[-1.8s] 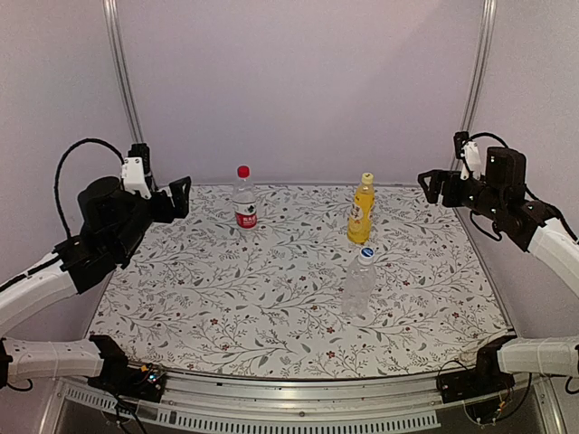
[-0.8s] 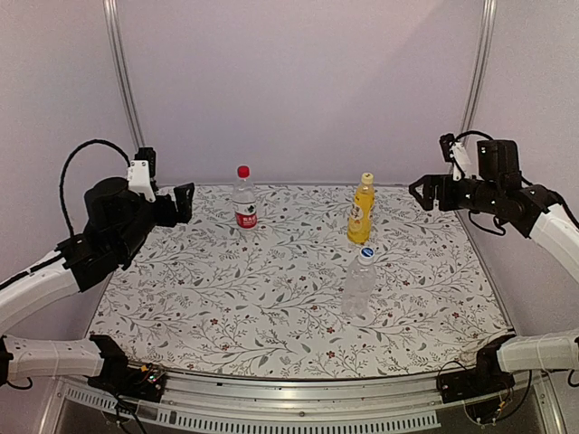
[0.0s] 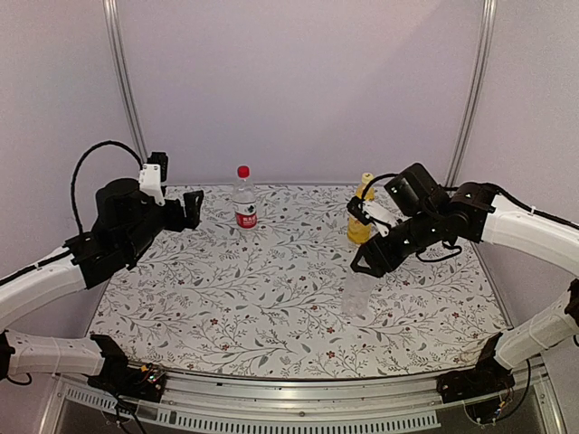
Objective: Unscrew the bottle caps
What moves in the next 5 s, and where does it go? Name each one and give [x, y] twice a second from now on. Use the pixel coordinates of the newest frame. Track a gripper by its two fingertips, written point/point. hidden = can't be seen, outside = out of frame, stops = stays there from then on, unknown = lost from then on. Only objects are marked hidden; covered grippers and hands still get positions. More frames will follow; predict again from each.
clear plastic bottle: [359, 283] [357, 286] [334, 263] [303, 241] [286, 231] [284, 229] [282, 226] [286, 231] stops
white and blue bottle cap: [366, 254] [366, 258] [353, 231] [331, 205] [315, 194] [311, 193] [302, 186] [298, 182] stops
robot's left gripper: [166, 191]/[203, 194] [167, 192]/[204, 196] [192, 198]/[226, 210] [246, 218]/[268, 251] [272, 224]/[290, 259] [279, 228]/[290, 250] [280, 226]/[291, 243] [285, 228]/[296, 241] stops
robot's right gripper: [353, 266]/[370, 253] [357, 262]/[367, 255] [352, 247]/[360, 241] [316, 202]/[323, 196] [303, 200]/[309, 195] [302, 201]/[307, 196] [289, 195]/[306, 184] [286, 169]/[302, 163] [286, 166]/[300, 162] [284, 175]/[295, 170] [285, 177]/[294, 174]

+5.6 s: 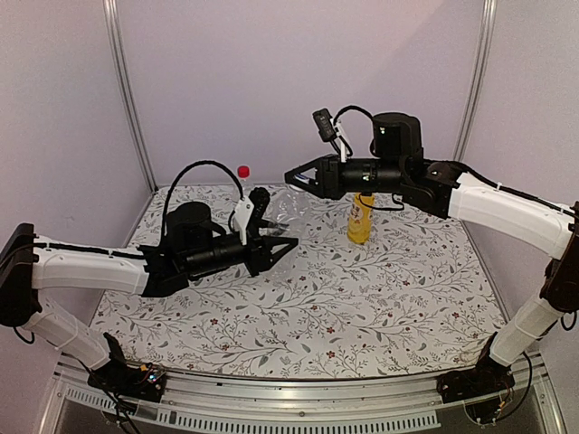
clear plastic bottle: [288, 231] [290, 251] [296, 260] [298, 232] [295, 225] [294, 224] [293, 227] [294, 245] [295, 245] [295, 230] [294, 227]
white and blue bottle cap: [299, 182] [299, 198] [312, 211] [311, 182] [308, 173] [308, 173] [308, 177] [310, 194] [310, 195] [309, 179] [308, 175]
robot's left gripper: [286, 229]/[296, 241] [296, 253]/[298, 268] [304, 263]/[302, 278] [300, 233]/[310, 245] [293, 223]/[307, 234] [292, 222]/[306, 233] [293, 224]/[307, 236] [301, 259]/[301, 275] [300, 247]/[304, 261] [298, 231]/[308, 243] [294, 226]/[306, 238]
robot's right gripper: [287, 178]/[292, 175] [290, 202]/[290, 195] [313, 216]/[296, 191] [299, 156]/[313, 148] [290, 165]/[305, 161] [292, 170]/[302, 167] [294, 171]/[299, 169] [310, 211]/[300, 200] [315, 201]/[303, 179] [298, 155]/[312, 149] [286, 173]/[296, 169]

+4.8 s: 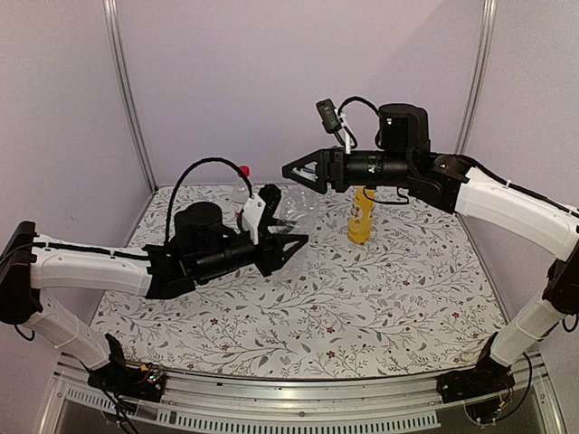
clear plastic bottle: [294, 227] [294, 227] [294, 232] [296, 254] [293, 243] [290, 232] [287, 225] [288, 233] [291, 247] [293, 249] [294, 238]
white and blue bottle cap: [308, 175] [309, 175] [310, 180] [312, 202] [307, 192] [302, 181] [299, 175] [300, 182] [304, 194] [309, 201] [310, 192]
robot's left gripper: [295, 226]/[306, 238] [293, 226]/[305, 238] [296, 230]/[307, 243] [304, 257]/[304, 273] [297, 241]/[304, 255] [290, 228]/[301, 239] [286, 224]/[298, 235] [285, 224]/[297, 235] [296, 249]/[300, 265] [303, 265]/[304, 281] [298, 244]/[304, 257]
robot's right gripper: [285, 170]/[298, 166] [288, 172]/[296, 169] [291, 177]/[295, 173] [305, 212]/[293, 193] [296, 189]/[300, 170] [291, 164]/[308, 158] [289, 172]/[300, 168] [292, 172]/[297, 170] [300, 199]/[298, 191] [306, 225]/[290, 199] [300, 173]/[310, 160]

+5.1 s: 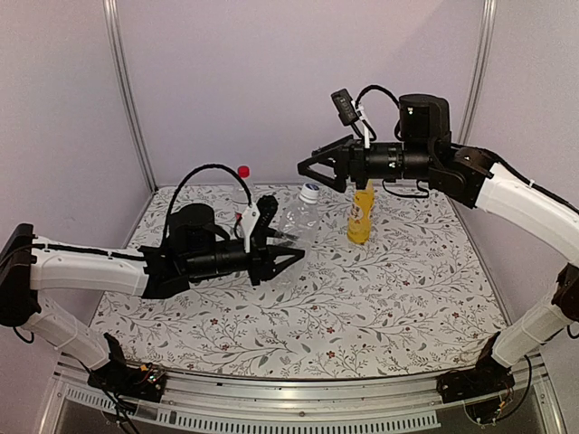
clear plastic bottle: [294, 237] [289, 228] [286, 227] [285, 227] [285, 227] [288, 238] [293, 256] [293, 255] [290, 238] [286, 228] [285, 227]
white and blue bottle cap: [310, 191] [301, 180] [300, 179] [299, 179] [299, 180] [300, 190] [304, 206] [306, 206] [300, 190] [295, 180] [297, 180]
robot's left gripper: [296, 241]/[303, 253] [288, 230]/[298, 240] [285, 229]/[296, 238] [285, 229]/[295, 239] [284, 229]/[295, 239] [286, 234]/[296, 245] [300, 268]/[300, 282] [299, 261]/[300, 275] [293, 241]/[301, 252] [285, 228]/[297, 237] [286, 229]/[297, 237]
robot's right gripper: [300, 168]/[313, 157] [291, 169]/[307, 164] [289, 175]/[300, 173] [289, 176]/[298, 174] [288, 179]/[296, 177] [288, 184]/[293, 181] [293, 226]/[283, 210] [299, 226]/[291, 203] [298, 171]/[313, 161] [289, 178]/[304, 173] [286, 183]/[298, 179]

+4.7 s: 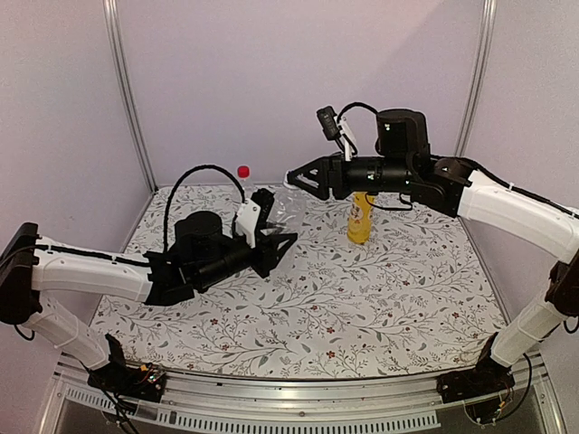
clear plastic bottle: [283, 226] [287, 229] [289, 231] [291, 241] [297, 269] [298, 269] [297, 261] [288, 240] [285, 231] stops
white and blue bottle cap: [293, 178] [299, 182] [302, 184] [304, 194] [310, 221] [312, 220] [311, 214] [298, 193] [296, 184] stops
robot's left gripper: [284, 228]/[296, 236] [287, 231]/[298, 240] [287, 233]/[298, 242] [296, 245]/[303, 258] [306, 278]/[303, 293] [306, 276]/[304, 290] [303, 266]/[303, 279] [291, 244]/[298, 255] [286, 235]/[296, 244] stops
robot's right gripper: [288, 179]/[301, 174] [286, 184]/[298, 179] [288, 183]/[295, 180] [294, 199]/[295, 191] [308, 228]/[300, 219] [308, 229]/[298, 215] [308, 226]/[297, 202] [299, 183]/[308, 164] [280, 180]/[296, 173] [282, 180]/[292, 175] [280, 183]/[291, 178]

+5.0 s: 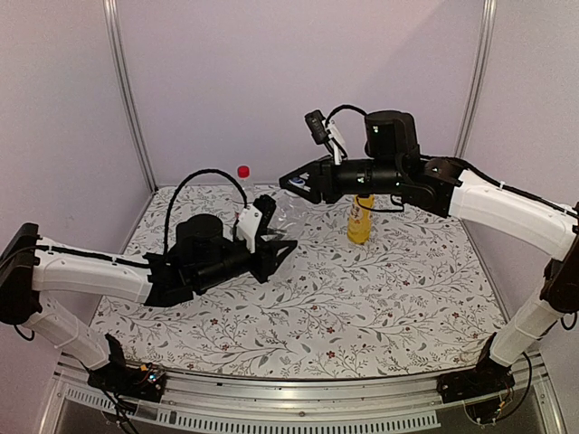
clear plastic bottle: [284, 231] [284, 231] [286, 242] [289, 266] [292, 266] [289, 247] [279, 230] [274, 225] [273, 226] [277, 251] [282, 273]
white and blue bottle cap: [296, 184] [297, 184] [298, 194] [303, 216] [307, 217] [299, 199] [286, 184] [283, 179] [283, 179] [289, 202] [295, 222]
robot's left gripper: [285, 235]/[295, 243] [284, 234]/[295, 243] [290, 247]/[297, 259] [298, 277]/[295, 291] [299, 273]/[297, 286] [292, 249]/[296, 260] [280, 232]/[288, 240] [275, 231]/[285, 238] [275, 231]/[284, 239] [285, 263]/[285, 277] [290, 281]/[286, 295]
robot's right gripper: [280, 183]/[291, 178] [281, 185]/[289, 182] [284, 198]/[287, 191] [299, 228]/[290, 216] [302, 231]/[287, 207] [295, 191]/[302, 170] [275, 165]/[296, 157] [272, 177]/[287, 172] [274, 178]/[281, 175] [288, 208]/[284, 198] [298, 227]/[290, 217]

